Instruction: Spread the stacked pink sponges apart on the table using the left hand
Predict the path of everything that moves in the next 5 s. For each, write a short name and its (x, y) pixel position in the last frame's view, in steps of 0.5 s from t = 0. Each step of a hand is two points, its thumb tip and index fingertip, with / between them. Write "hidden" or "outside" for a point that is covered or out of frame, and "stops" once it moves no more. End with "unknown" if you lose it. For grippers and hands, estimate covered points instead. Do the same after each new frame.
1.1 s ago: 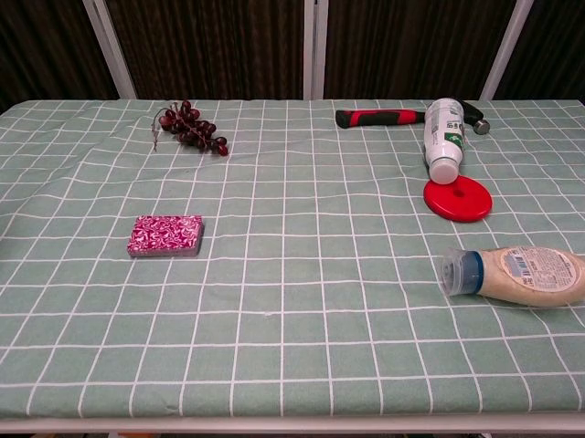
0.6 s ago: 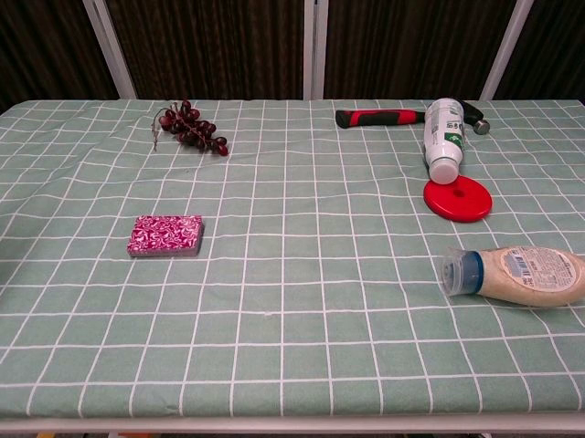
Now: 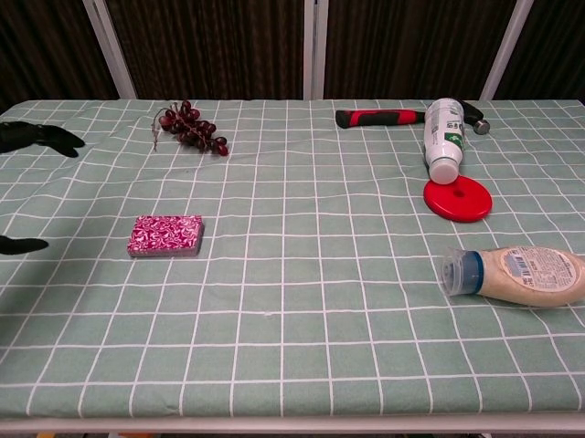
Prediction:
thin pink patterned sponge: (165, 233) (165, 233) (165, 233) (165, 233) (165, 233) (165, 233) (166, 231) (165, 224) (118, 185) (82, 187) (88, 206)
left robot hand: (48, 244)/(85, 144) (126, 263)/(161, 175) (156, 265)/(190, 187) (165, 257)/(195, 187) (165, 257)/(194, 192) (167, 253)/(193, 195) (169, 251)/(192, 196) (165, 243)/(190, 188) (121, 203)/(142, 151) (87, 204)/(105, 155) (92, 217)/(112, 164)

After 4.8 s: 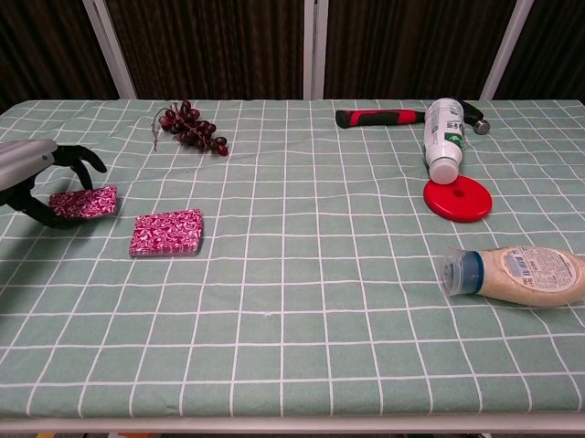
thin pink patterned sponge: (83, 203) (93, 209) (94, 210) (94, 210) hidden hidden hidden hidden hidden (94, 210) (94, 210)
thick pink patterned sponge: (166, 235) (166, 235) (166, 235) (166, 235) (166, 235) (166, 235) (165, 235) (165, 233) (162, 232) (133, 222) (52, 247)
left robot hand: (87, 220)/(105, 172) (99, 213)/(120, 155) (140, 235)/(164, 169) (168, 255)/(195, 183) (168, 264)/(192, 192) (168, 263)/(191, 193) (169, 258)/(189, 193) (171, 253)/(188, 191) (168, 252)/(185, 191) (140, 242)/(158, 179) (55, 270)/(76, 200)

